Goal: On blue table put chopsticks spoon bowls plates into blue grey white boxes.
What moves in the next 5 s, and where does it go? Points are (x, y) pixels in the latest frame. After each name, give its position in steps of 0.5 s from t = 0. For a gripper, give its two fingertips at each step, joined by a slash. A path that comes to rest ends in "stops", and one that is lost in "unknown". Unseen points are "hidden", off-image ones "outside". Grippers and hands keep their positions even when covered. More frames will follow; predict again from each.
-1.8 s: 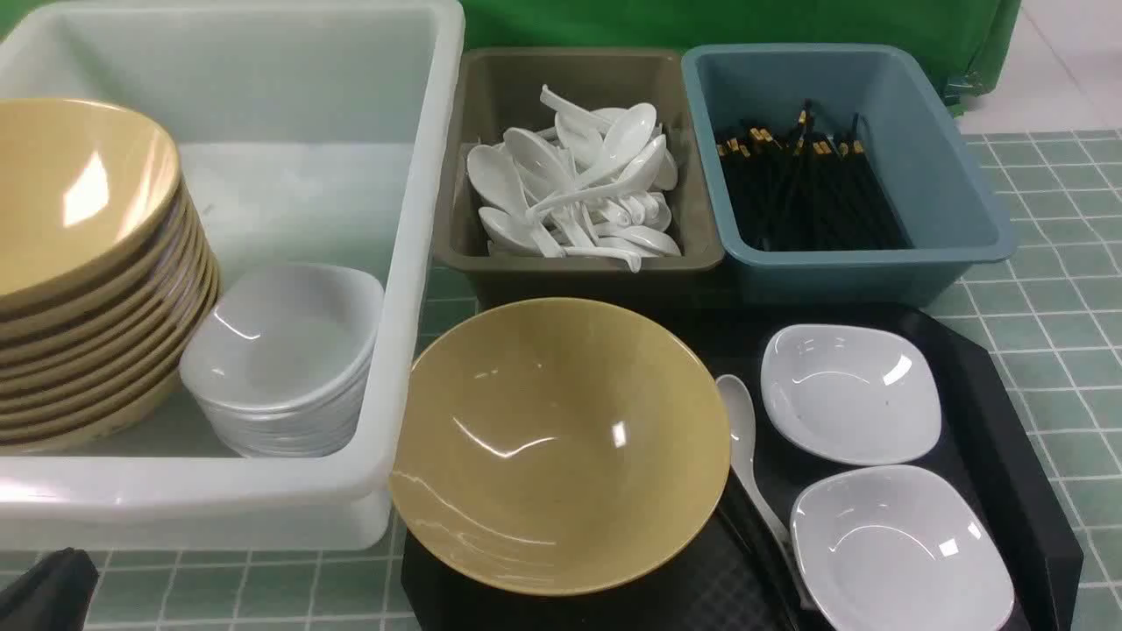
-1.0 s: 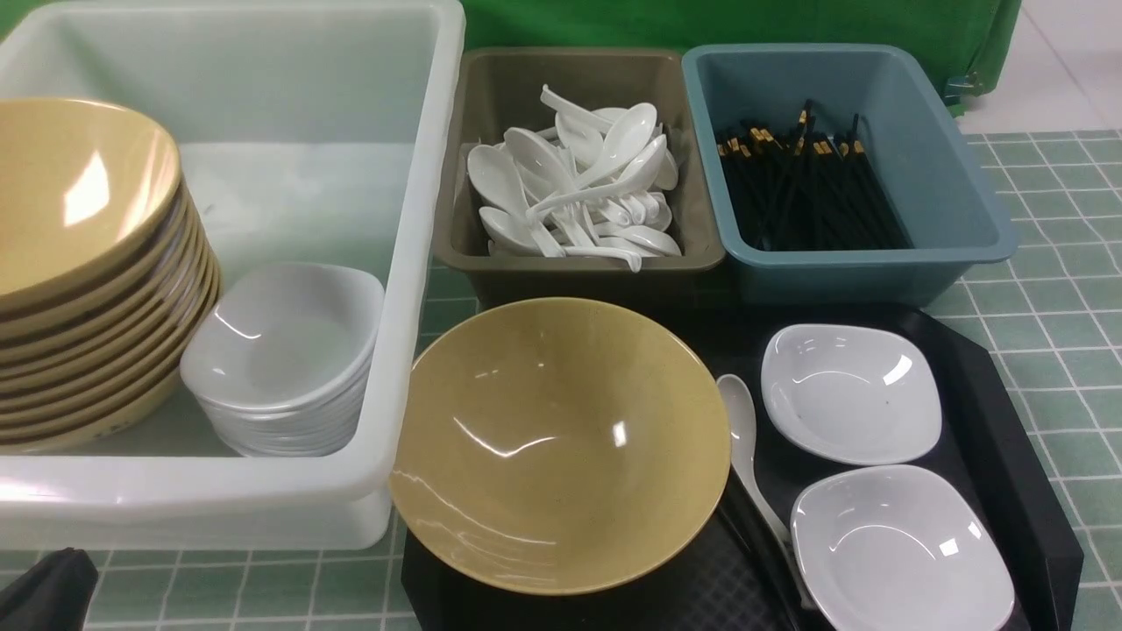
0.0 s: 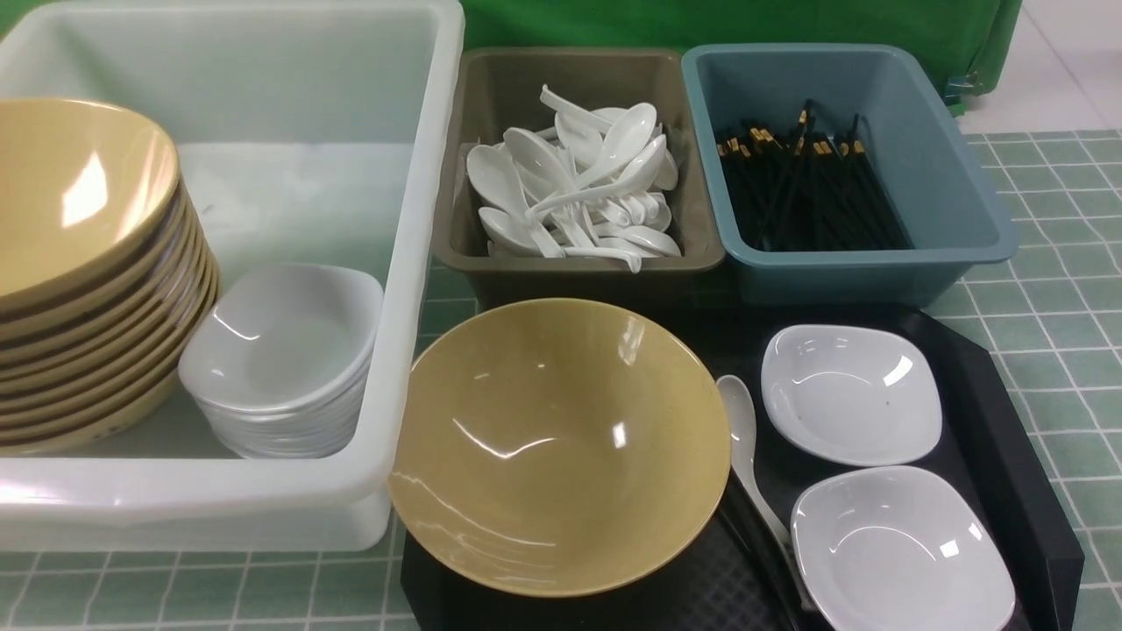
large tan bowl: (559, 445) (559, 445) (559, 445) (559, 445) (606, 443) (642, 442) (661, 432) (602, 299) (365, 187) (30, 150) (26, 178)
robot's left gripper: outside outside (316, 217)/(316, 217) (600, 378)/(600, 378) (781, 461)/(783, 461) (549, 303)/(606, 342) (535, 380)/(573, 410) (548, 289)/(549, 290) outside outside outside
robot's right gripper: outside outside outside (1103, 547)/(1110, 543) (1102, 547)/(1109, 542) (1103, 539)/(1111, 535) (1104, 535)/(1112, 530) stops

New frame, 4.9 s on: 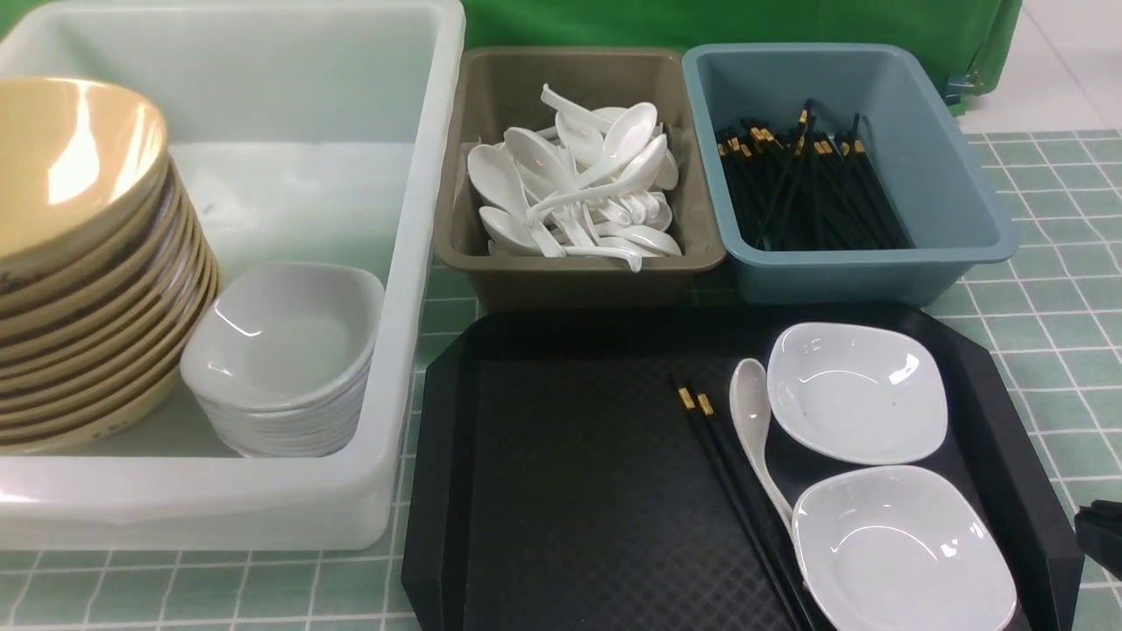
small white dish: (905, 550) (905, 550) (905, 550) (822, 479) (614, 300) (437, 247) (308, 279) (295, 305) (282, 330) stops
small white dish: (857, 393) (857, 393) (857, 393) (857, 393) (857, 393) (857, 393) (857, 393) (857, 393) (857, 393) (788, 301) (612, 198)
white soup spoon: (764, 461) (762, 461) (760, 461) (761, 451) (767, 427) (770, 417) (770, 417) (770, 417) (770, 417) (773, 424) (772, 428)
robot's left gripper: outside outside (43, 58)/(44, 58) outside outside outside outside outside outside outside outside
robot's right gripper: (1100, 533)/(1116, 525) (1086, 559)/(1107, 549) (995, 526)/(1061, 504) (950, 564)/(979, 556) (836, 323)/(846, 322) (422, 233)/(432, 233) (392, 259)/(434, 256) (696, 286)/(731, 267) (908, 416)/(971, 416) (908, 384)/(923, 385) (675, 182)/(684, 183)

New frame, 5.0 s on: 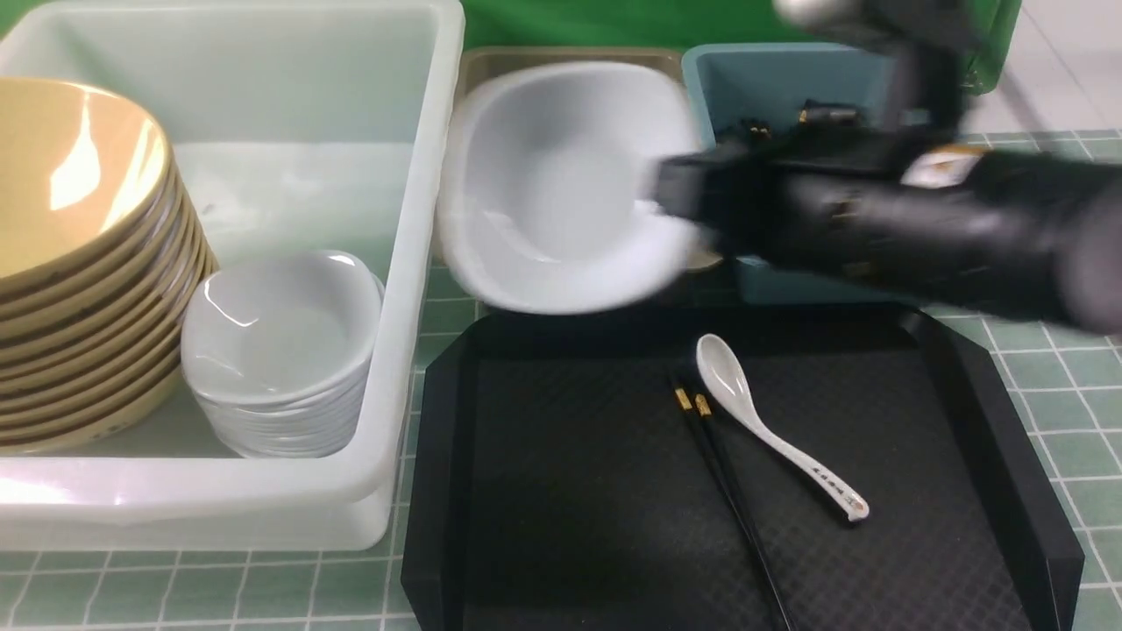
small white dish: (572, 188) (457, 241) (342, 294) (280, 323) stops
white soup spoon: (771, 428) (771, 428) (771, 428) (773, 432) (715, 320) (578, 126) (558, 182) stops
black chopstick with gold band: (743, 508) (743, 508) (743, 508) (743, 508) (743, 508) (743, 508) (743, 508) (743, 509) (742, 510) (763, 301) (805, 150)
robot's right gripper: (636, 177)/(645, 179) (352, 271)/(373, 271) (502, 268)/(551, 241) (777, 489)/(815, 465) (748, 379)/(765, 367) (585, 161)/(610, 146) (730, 339)/(767, 318) (695, 472)/(731, 451) (700, 501)/(720, 488) (703, 295)/(714, 288) (826, 71)/(848, 68)

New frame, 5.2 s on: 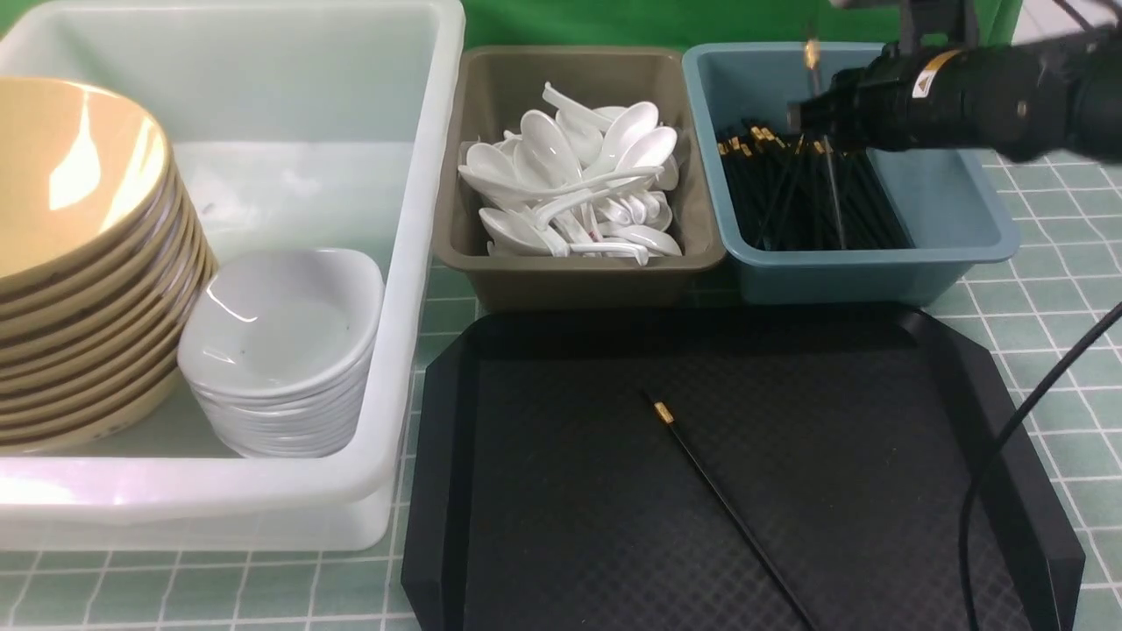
black chopstick with gold band: (826, 144) (812, 184) stops
black chopstick with gold band: (731, 512) (731, 512) (735, 522) (731, 147) (746, 159) (760, 171) (775, 182) stops
robot's right gripper: (820, 138)/(856, 134) (672, 479)/(700, 454) (691, 508)/(702, 499) (717, 98)/(726, 93) (761, 141)/(792, 132) (885, 33)/(899, 26) (1085, 367)/(1091, 364) outside outside outside outside

